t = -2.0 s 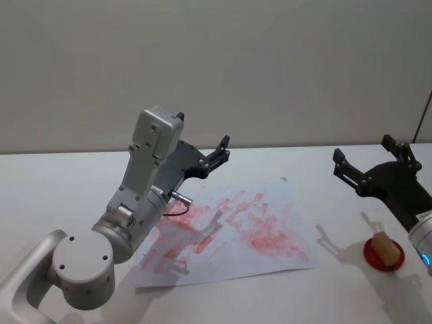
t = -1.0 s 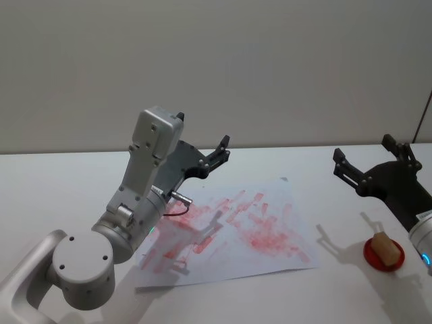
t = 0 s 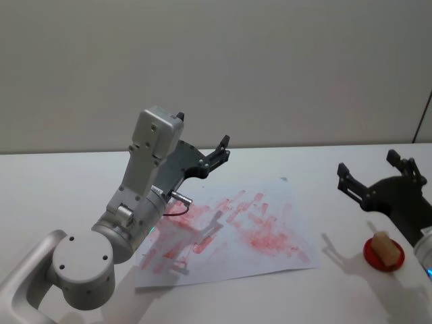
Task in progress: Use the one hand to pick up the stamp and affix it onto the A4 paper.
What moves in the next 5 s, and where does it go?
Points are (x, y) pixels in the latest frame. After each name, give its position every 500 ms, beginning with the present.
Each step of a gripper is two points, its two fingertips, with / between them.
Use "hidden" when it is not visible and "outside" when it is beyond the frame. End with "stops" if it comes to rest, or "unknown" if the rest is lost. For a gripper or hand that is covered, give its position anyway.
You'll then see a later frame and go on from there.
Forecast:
wooden block stamp: (385, 249) (385, 249) (385, 249) (385, 249) (385, 249) (379, 250) (374, 251) (360, 226) (324, 208) (283, 193) (261, 214)
round red ink pad: (384, 254) (384, 254) (384, 254) (384, 254) (384, 254) (378, 255) (373, 256) stops
robot's right gripper: (341, 170)/(387, 157) (351, 211)/(397, 200) (367, 246)/(413, 235) (368, 252)/(412, 239) (355, 256)/(394, 243) (359, 254)/(380, 247) (364, 253)/(373, 250) (354, 230)/(363, 227) (315, 193)/(323, 188) (273, 189)/(280, 184) (252, 217)/(257, 212)

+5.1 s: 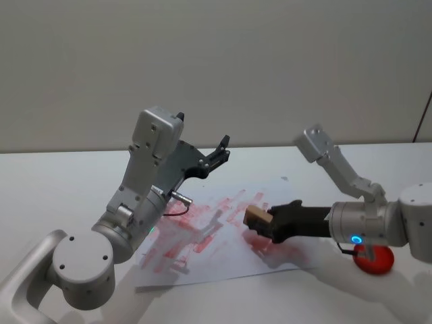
wooden block stamp: (258, 220) (258, 238) (260, 246) (262, 246) (279, 213) (321, 201) (367, 205) (389, 218) (388, 227) (381, 237) (375, 250)
robot's right gripper: (251, 223)/(257, 217) (251, 243)/(256, 237) (254, 252)/(259, 246) (256, 253)/(261, 247) (272, 216)/(278, 210) (309, 198)/(316, 192) (361, 206)/(369, 201) (385, 224)/(395, 220) (381, 227)/(390, 223) (373, 237)/(382, 234) (360, 244)/(384, 234)

